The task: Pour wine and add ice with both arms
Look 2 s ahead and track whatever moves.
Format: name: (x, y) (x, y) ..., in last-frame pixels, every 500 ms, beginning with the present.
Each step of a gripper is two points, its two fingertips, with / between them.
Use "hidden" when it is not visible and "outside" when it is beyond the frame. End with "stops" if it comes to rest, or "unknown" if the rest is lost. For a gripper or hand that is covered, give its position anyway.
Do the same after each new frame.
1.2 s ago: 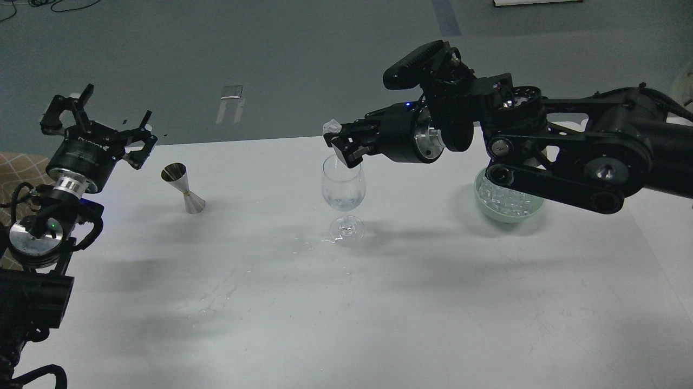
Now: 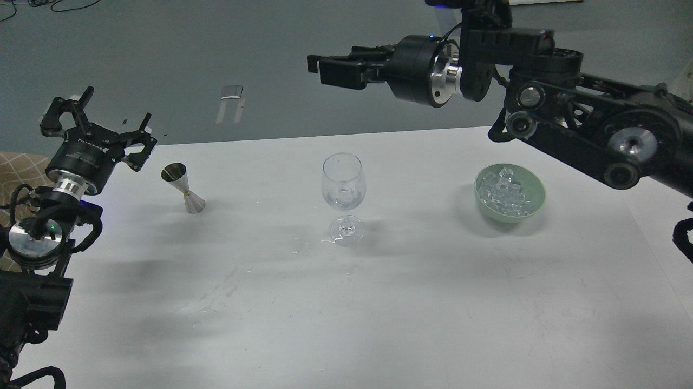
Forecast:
robot's left gripper: (90, 89)/(145, 114) (123, 77)/(172, 108) (146, 38)/(194, 75) (160, 16)/(207, 55) (160, 16)/(207, 54)
robot's right gripper: (315, 53)/(359, 47) outside outside outside/(495, 24) outside/(493, 26)

